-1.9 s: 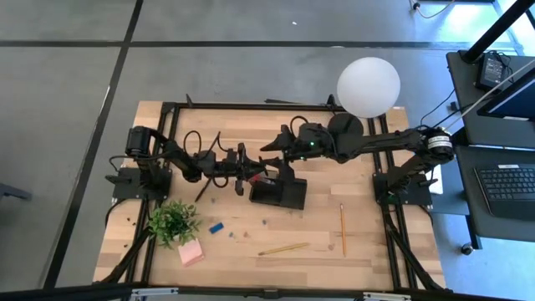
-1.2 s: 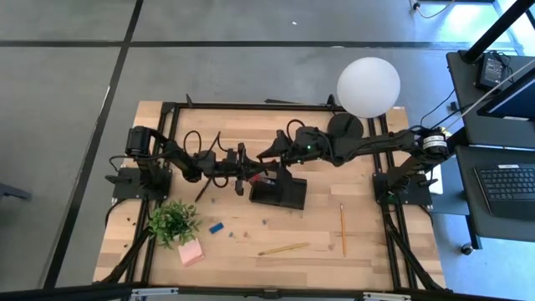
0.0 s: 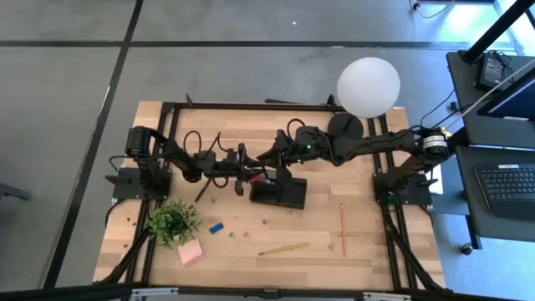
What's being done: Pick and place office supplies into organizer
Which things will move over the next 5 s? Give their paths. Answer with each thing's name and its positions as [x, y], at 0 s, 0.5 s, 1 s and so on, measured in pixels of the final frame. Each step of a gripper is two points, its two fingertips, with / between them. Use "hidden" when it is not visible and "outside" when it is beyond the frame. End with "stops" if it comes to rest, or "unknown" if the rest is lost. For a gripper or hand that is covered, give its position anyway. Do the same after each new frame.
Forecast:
robot's left gripper: [266, 165]/[266, 170] [266, 164]/[266, 171] [265, 164]/[264, 171] [255, 163]/[255, 170] [243, 161]/[243, 168] [236, 158]/[236, 165] stops
robot's right gripper: [257, 163]/[257, 160] [257, 163]/[257, 160] [256, 161]/[256, 158] [256, 161]/[256, 158] [257, 161]/[257, 157] [255, 166]/[255, 163] [257, 171]/[258, 167] [257, 176]/[258, 172] [257, 176]/[257, 172] [257, 177]/[257, 171] [259, 167]/[260, 159]

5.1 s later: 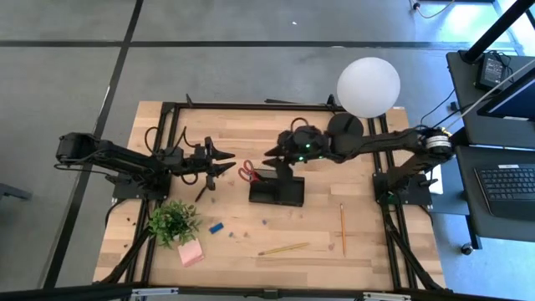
orange pencil: [343, 230] [343, 230] [343, 230] [343, 230] [343, 230] [343, 230] [343, 230] [343, 230] [342, 230] [342, 230] [336, 218]
robot's left gripper: [236, 156]/[236, 163] [235, 152]/[236, 159] [232, 144]/[234, 150] stops
robot's right gripper: [263, 162]/[265, 155] [303, 172]/[310, 169] [332, 194]/[341, 192] [333, 200]/[342, 199] [336, 205]/[345, 204] [337, 204]/[346, 203] [336, 206]/[346, 206] [334, 207]/[343, 207] [337, 207]/[342, 207] stops

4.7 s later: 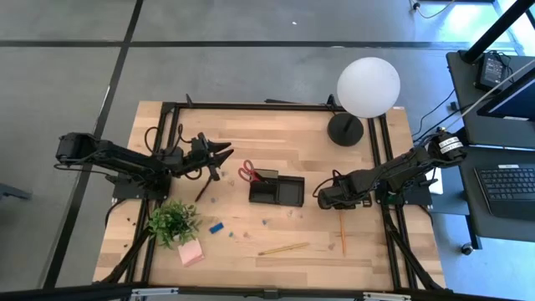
orange pencil: [342, 230] [333, 209] [319, 187] [287, 159] [264, 161] [261, 170] [260, 173] stops
robot's right gripper: [339, 206]/[341, 206] [340, 204]/[342, 204] [316, 171]/[317, 171] [279, 131]/[280, 129] [255, 150]/[256, 148] [250, 162]/[251, 160] [250, 166]/[251, 164] [250, 168]/[251, 166] [250, 169]/[251, 165] [250, 169]/[251, 165] [267, 157]/[269, 152]

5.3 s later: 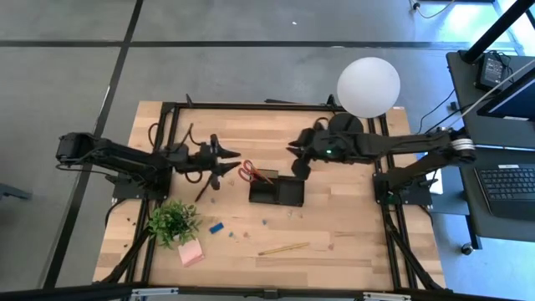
robot's left gripper: [242, 156]/[243, 163] [250, 159]/[249, 169] [259, 186]/[259, 197] [262, 229]/[262, 239] [263, 241]/[263, 251] [262, 249]/[262, 260] [265, 245]/[266, 255] [264, 250]/[264, 260] [260, 251]/[261, 261] [261, 250]/[262, 258] [264, 250]/[265, 257]
robot's right gripper: [287, 149]/[289, 144] [306, 152]/[308, 148] [331, 150]/[333, 146] [330, 160]/[331, 156] stops

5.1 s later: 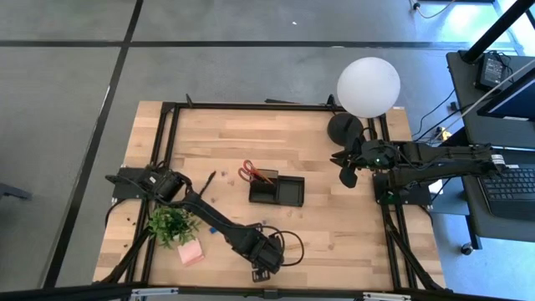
yellow pencil: [284, 248] [284, 248] [284, 248] [284, 248] [284, 246] [284, 243] [281, 228] [278, 203] [279, 182] [275, 170] [277, 163]
robot's left gripper: [264, 250]/[265, 257] [261, 250]/[261, 256] [260, 249]/[260, 254] [259, 251]/[259, 252] [260, 250]/[261, 251] [264, 247]/[264, 248] [263, 232]/[263, 233] [263, 205]/[263, 206] [258, 187]/[259, 188] [259, 175]/[260, 176] [260, 169]/[260, 170]
robot's right gripper: [330, 160]/[332, 156] [330, 160]/[332, 156] [330, 160]/[332, 156] [330, 160]/[332, 156] [330, 160]/[332, 156] [330, 160]/[332, 156] [330, 160]/[332, 156] [330, 162]/[331, 158] [328, 168]/[328, 160] [312, 174]/[310, 153] [291, 174]/[289, 155]

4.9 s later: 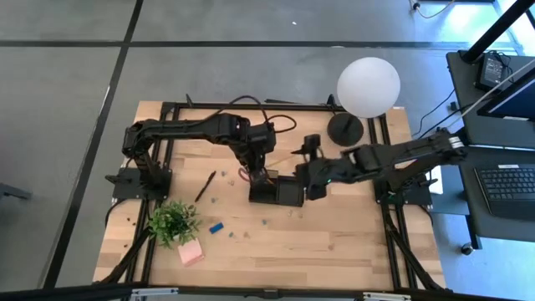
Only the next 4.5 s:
yellow pencil: [276, 163] [281, 162] [286, 161] [289, 160] [292, 160] [295, 161] stops
robot's left gripper: [260, 170]/[260, 170] [265, 170]/[265, 171] [270, 173]/[271, 173] [271, 171]/[272, 172] [272, 172]/[272, 173] [273, 171]/[273, 172] [275, 171]/[275, 171] stops
robot's right gripper: [294, 173]/[292, 154] [288, 175]/[285, 157] [287, 172]/[285, 158] [287, 170]/[285, 161] [286, 169]/[285, 162] [286, 166]/[286, 165] stops

